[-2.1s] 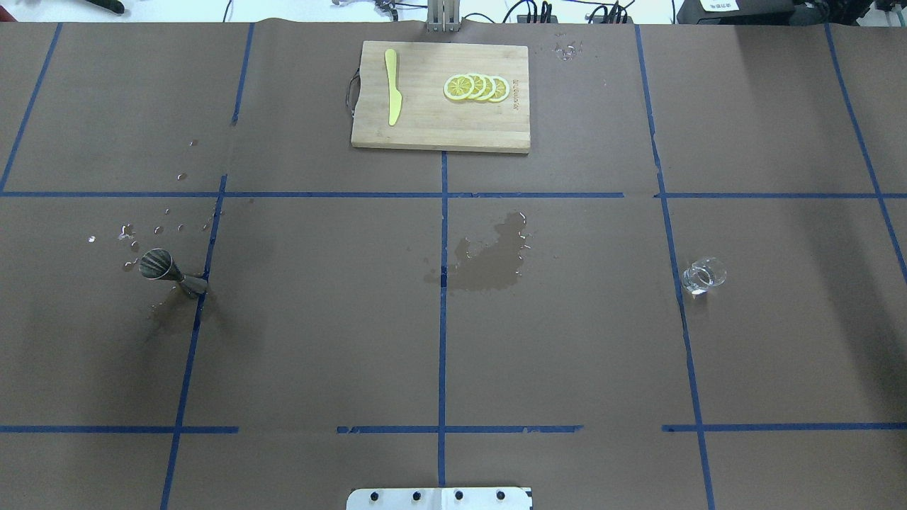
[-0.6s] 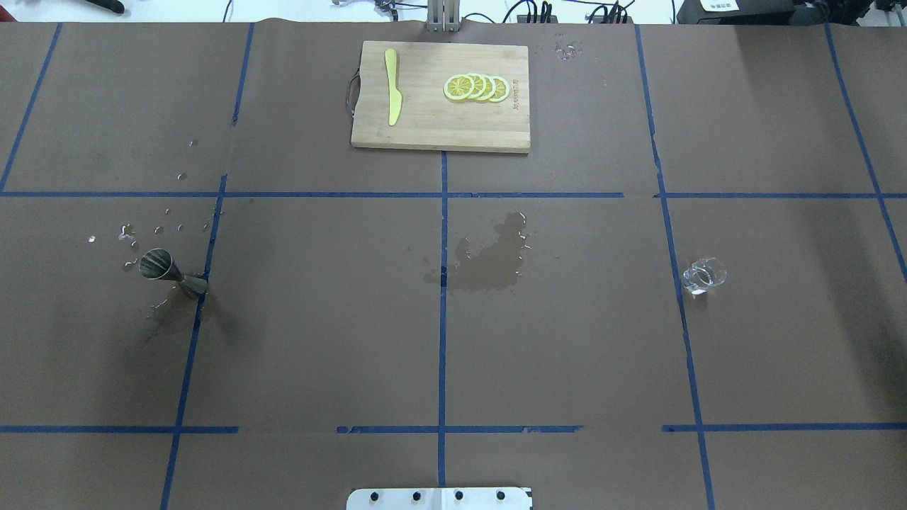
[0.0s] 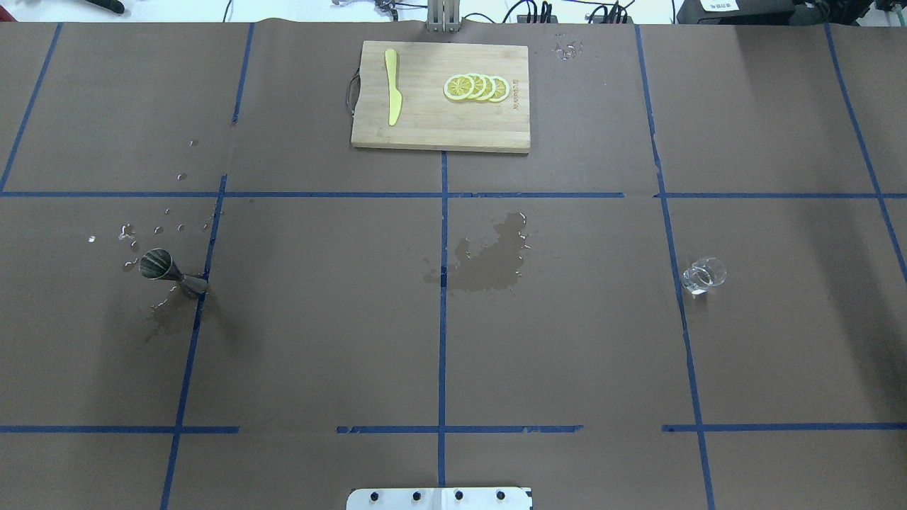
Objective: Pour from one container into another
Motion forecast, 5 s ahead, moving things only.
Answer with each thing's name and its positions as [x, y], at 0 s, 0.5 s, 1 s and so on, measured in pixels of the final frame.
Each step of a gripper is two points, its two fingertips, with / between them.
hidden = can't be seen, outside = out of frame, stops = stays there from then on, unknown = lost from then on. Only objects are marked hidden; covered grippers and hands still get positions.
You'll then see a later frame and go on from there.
robot's left gripper: outside outside [33, 159]/[74, 181] [82, 197]/[122, 217] [113, 228]/[160, 239] [105, 240]/[159, 251] [114, 275]/[171, 284] [126, 290]/[181, 295] [144, 283]/[195, 287] [151, 280]/[196, 283] [152, 277]/[197, 280]

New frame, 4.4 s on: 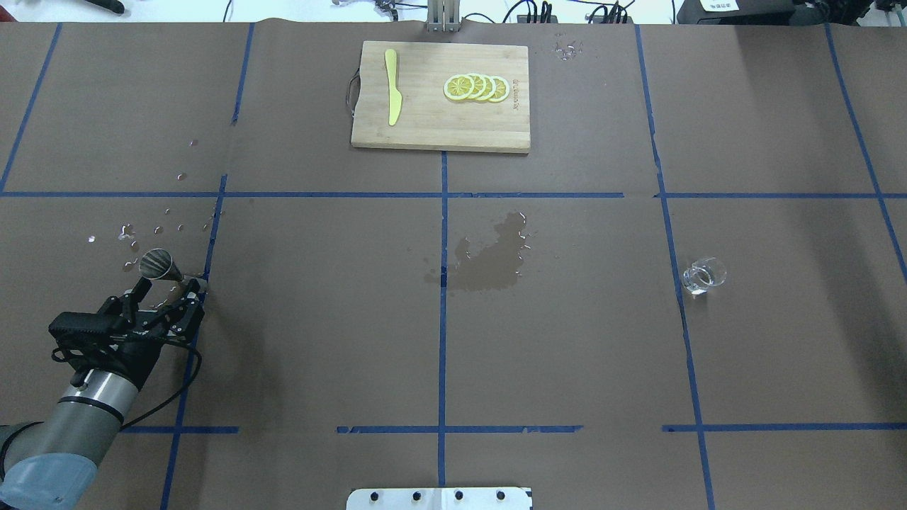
metal jigger: [172, 273] [172, 273] [172, 273] [171, 273] [169, 273] [168, 271] [185, 264] [230, 254] [275, 244] [310, 241] [315, 241]
robot's left gripper: [150, 281]/[196, 283] [151, 277]/[197, 280] [153, 274]/[196, 277] [159, 270]/[199, 272] [168, 267]/[194, 268] [176, 266]/[188, 266] [180, 261]/[192, 262] [231, 244]/[244, 245] [282, 237]/[294, 239] [319, 235]/[331, 237] [323, 235]/[335, 237]
robot's right gripper: outside outside outside outside outside outside outside outside outside [792, 220]/[836, 217] [692, 263]/[739, 260]

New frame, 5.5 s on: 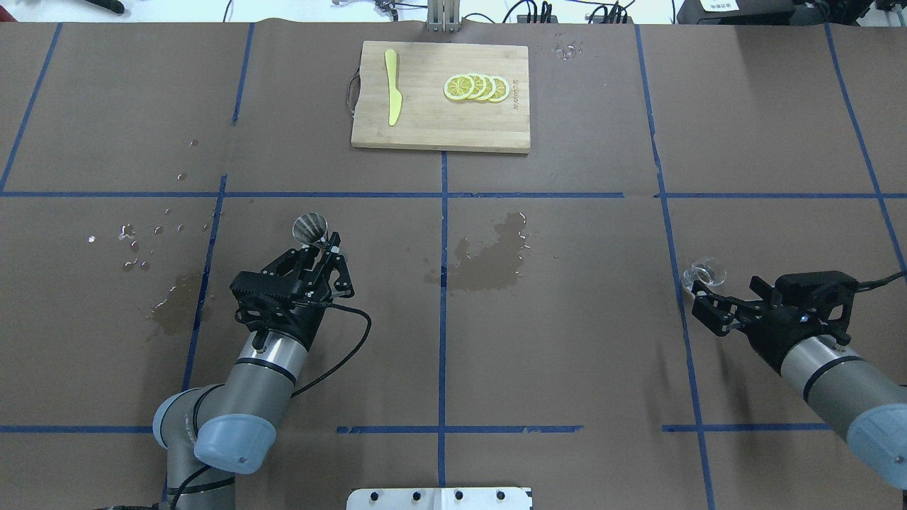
robot's right gripper: [696, 284]/[749, 281] [689, 285]/[743, 285] [678, 283]/[731, 282] [669, 285]/[720, 285] [672, 284]/[720, 283] [674, 283]/[721, 282] [675, 279]/[720, 279] [676, 274]/[720, 274] [677, 275]/[721, 274] [678, 271]/[722, 270] [680, 268]/[720, 268]

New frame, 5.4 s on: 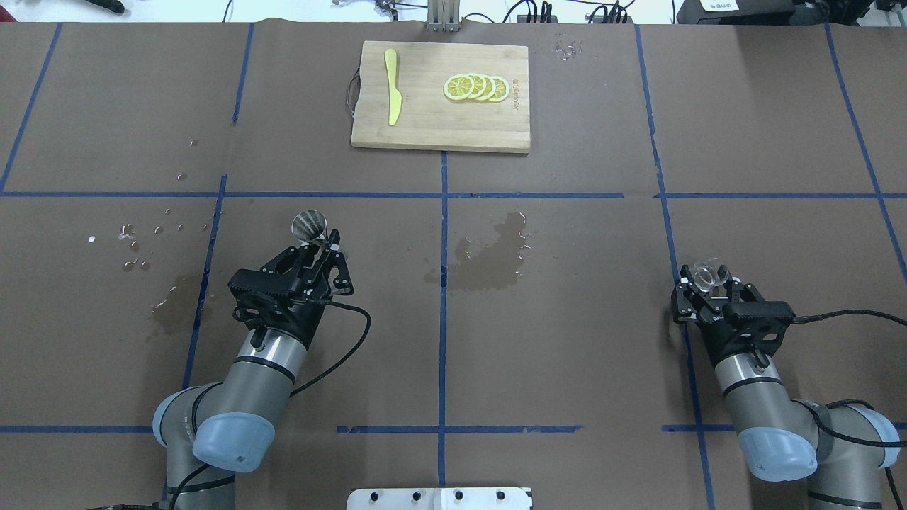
metal jigger: [316, 238] [323, 238] [330, 238] [359, 241] [395, 245] [431, 249] [446, 252] [448, 255] [451, 253] [456, 251] hidden
small clear glass cup: [707, 276] [694, 262] [681, 249] [639, 238] [588, 228] [536, 219] [503, 211] [490, 209] [489, 216] [488, 225] [488, 228]
robot's left gripper: [325, 232]/[337, 234] [326, 231]/[338, 233] [332, 233]/[344, 235] [363, 230]/[376, 234] [399, 239]/[411, 244] [436, 245]/[448, 250] [451, 251]/[463, 258] [451, 253]/[462, 260] [454, 252]/[465, 259] stops
robot's right gripper: [684, 268]/[719, 268] [683, 265]/[712, 264] [660, 242]/[690, 241] [599, 224]/[631, 218] [553, 217]/[586, 209] [509, 213]/[544, 204] [484, 215]/[518, 204] [474, 209]/[508, 197] [475, 220]/[509, 205] [479, 230]/[511, 213] [476, 232]/[507, 213]

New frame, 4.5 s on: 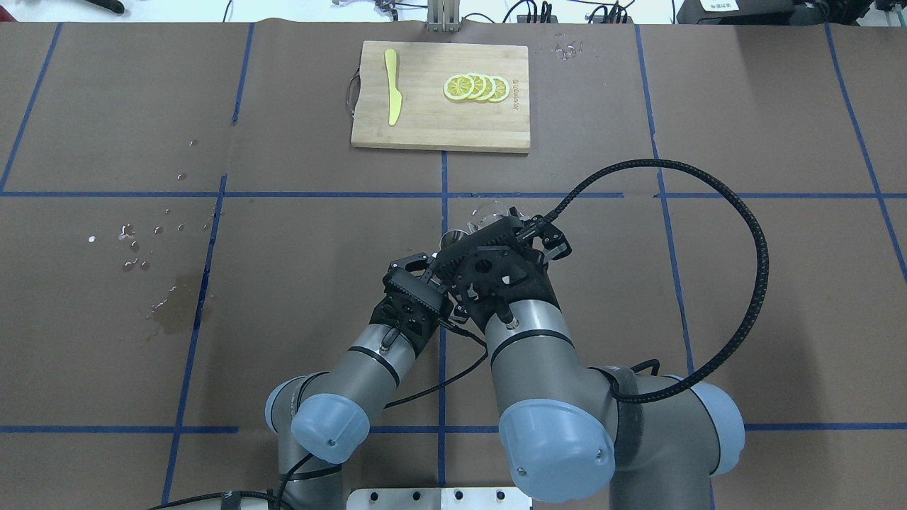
robot's right gripper: [479, 230]/[511, 213] [476, 232]/[507, 213] [475, 233]/[505, 211] [479, 234]/[507, 210] [484, 229]/[509, 204] [487, 223]/[510, 196] [492, 223]/[510, 194] [497, 223]/[512, 192] [502, 221]/[515, 189] stops

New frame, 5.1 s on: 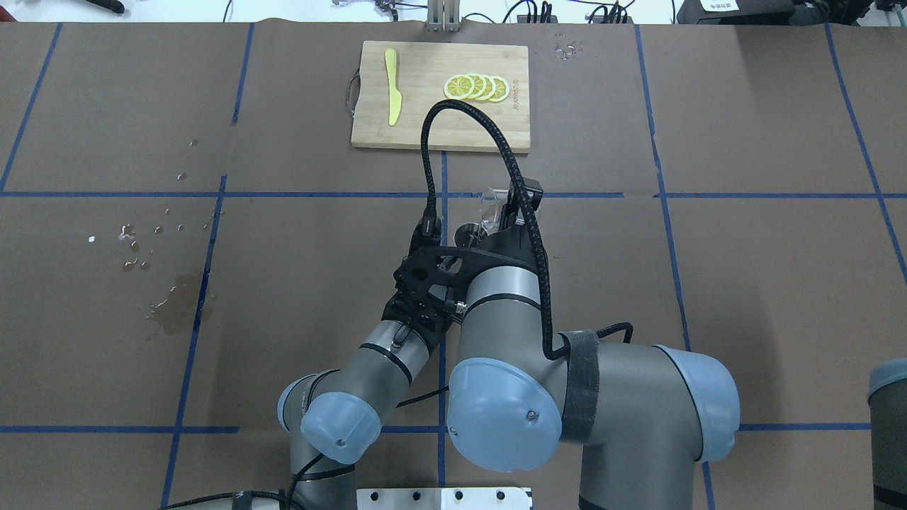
metal jigger: [466, 246] hidden hidden [373, 229] [254, 239] [167, 251] [145, 260] [150, 267] [156, 277] [158, 282] [160, 286]
small clear glass cup: [496, 211] [496, 200] [528, 198] [563, 204] [625, 227] [662, 242] stops
robot's left gripper: [470, 245]/[482, 252] [472, 242]/[483, 249] [454, 228]/[465, 235] [382, 220]/[395, 227] [258, 228]/[270, 234] [175, 245]/[187, 248] [156, 251]/[168, 253] [160, 261]/[172, 263] [167, 272]/[179, 275] [170, 277]/[181, 279] [171, 280]/[182, 283]
robot's right gripper: [507, 217]/[517, 184] [498, 208]/[515, 177] [511, 203]/[543, 181] [546, 205]/[583, 195] [615, 228]/[649, 221] [637, 239]/[669, 235] stops

